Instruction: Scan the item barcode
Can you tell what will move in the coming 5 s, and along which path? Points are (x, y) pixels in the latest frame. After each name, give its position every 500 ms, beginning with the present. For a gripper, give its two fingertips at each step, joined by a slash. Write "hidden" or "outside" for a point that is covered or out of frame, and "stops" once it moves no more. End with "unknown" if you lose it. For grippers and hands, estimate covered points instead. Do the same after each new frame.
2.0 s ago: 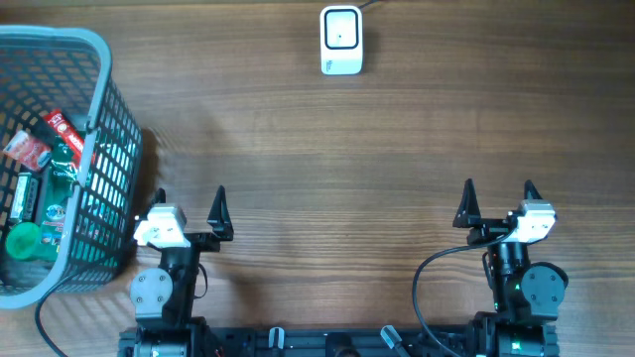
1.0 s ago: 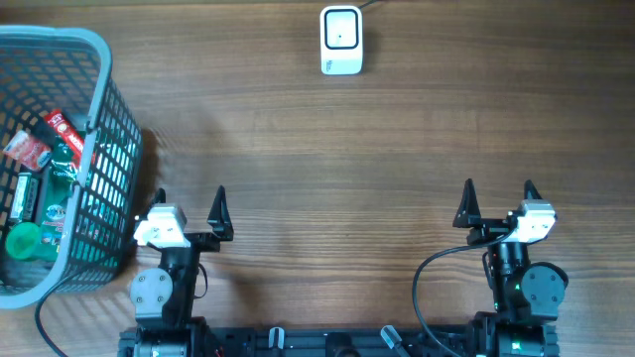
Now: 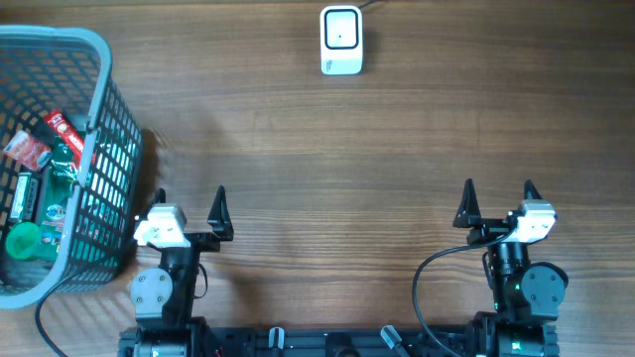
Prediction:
robot's left gripper: (167, 190)/(218, 189) (167, 190)/(218, 189) (169, 185)/(221, 187) (170, 184)/(223, 188) (142, 152)/(203, 152) (137, 150)/(199, 147) (31, 122)/(79, 71) outside (33, 190)/(36, 133) (95, 199)/(102, 152) (111, 204)/(118, 158)

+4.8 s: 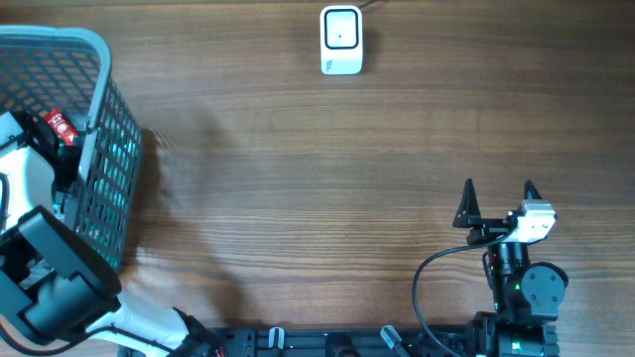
small teal wipes packet: (107, 173) (105, 173) (86, 150) (136, 103) (308, 161) (341, 203) stops
robot's left gripper: (107, 202)/(114, 155) (115, 188)/(117, 175) (64, 148)/(64, 147) (144, 112)/(145, 112) (319, 174)/(321, 174) (310, 149)/(359, 148) (24, 175)/(58, 113) (33, 239)/(31, 180) (34, 259)/(35, 202) (40, 280)/(49, 228) (83, 277)/(87, 228)

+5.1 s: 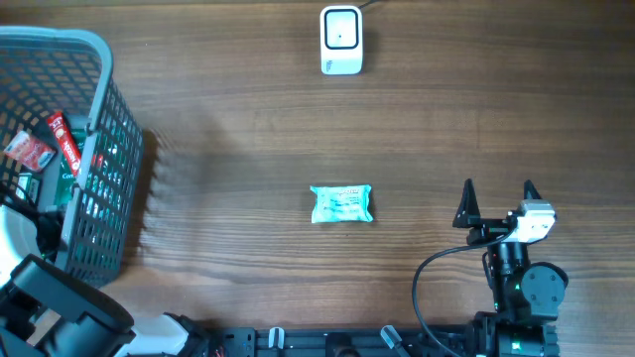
large green and white pouch: (83, 190) (85, 177) (48, 173) (32, 159) (38, 126) (92, 136) (246, 219) (269, 257) (271, 262) stops
red stick sachet: (66, 143) (67, 142) (84, 134) (92, 133) stops
robot's left gripper: (85, 271)/(88, 225) (86, 230)/(86, 230) (10, 180)/(10, 180) (1, 161)/(1, 161) (46, 128)/(46, 128) (96, 132)/(96, 132) (143, 163)/(143, 163) (139, 169)/(139, 169) (118, 148)/(118, 148) (210, 168)/(210, 168) (221, 246)/(263, 215)

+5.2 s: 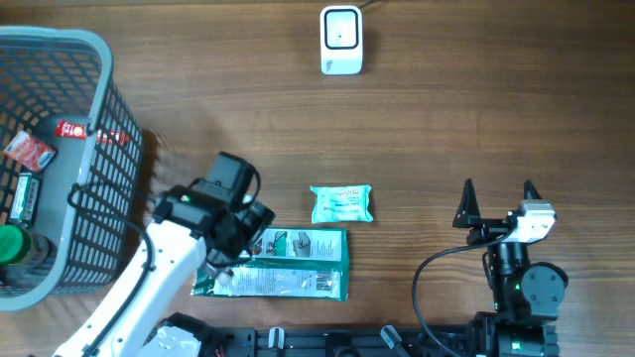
small teal wipes packet: (341, 203) (341, 203) (342, 197) (342, 177) stops
large green and white pouch: (271, 262) (274, 262) (277, 245) (272, 190) (272, 169) (274, 176) stops
robot's left gripper: (234, 269)/(265, 227) (263, 278)/(280, 233) (286, 260)/(286, 260) (274, 193)/(274, 193) (273, 166)/(276, 160) (271, 144)/(301, 109) (89, 126)/(111, 92) outside outside outside/(21, 203) (0, 271)/(26, 223)

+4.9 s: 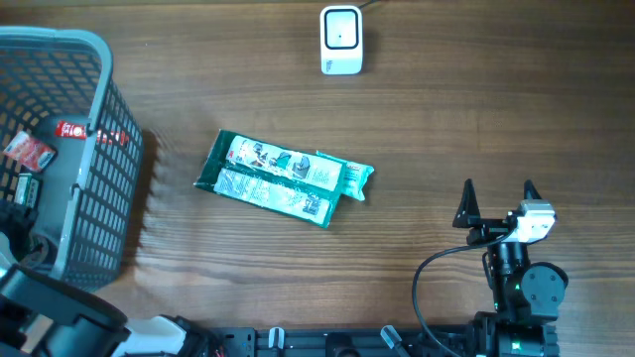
small jar with green lid: (20, 246) (24, 244) (24, 238) (24, 236) (24, 237) (24, 240) hidden hidden (16, 123) (298, 117) (343, 151)
robot's left gripper: outside/(21, 222) (19, 259)/(34, 224) outside outside outside/(1, 209) (4, 266)/(17, 215) (22, 253)/(30, 224) outside (39, 131)/(55, 109) (293, 126)/(318, 122) (369, 166)/(394, 177)

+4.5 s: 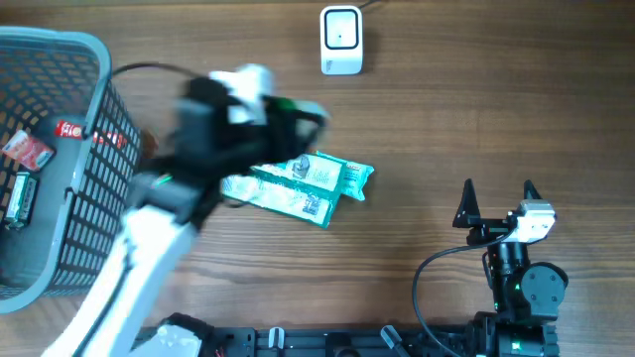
small jar with green lid: (298, 117) (343, 151) (389, 184) (386, 187) stops
red stick sachet: (90, 134) (90, 134) (90, 134) (90, 134) (90, 134) (90, 134) (90, 134) (90, 134) (86, 137) (92, 136) (172, 115)
robot's left gripper: (293, 126)/(318, 122) (369, 166)/(394, 177) (377, 182)/(405, 202) (351, 116)/(404, 140) (74, 124)/(122, 74) (17, 163)/(26, 109) (63, 153)/(80, 109) (71, 151)/(105, 121) (85, 150)/(96, 141) (70, 145)/(70, 145) (132, 90)/(132, 90)

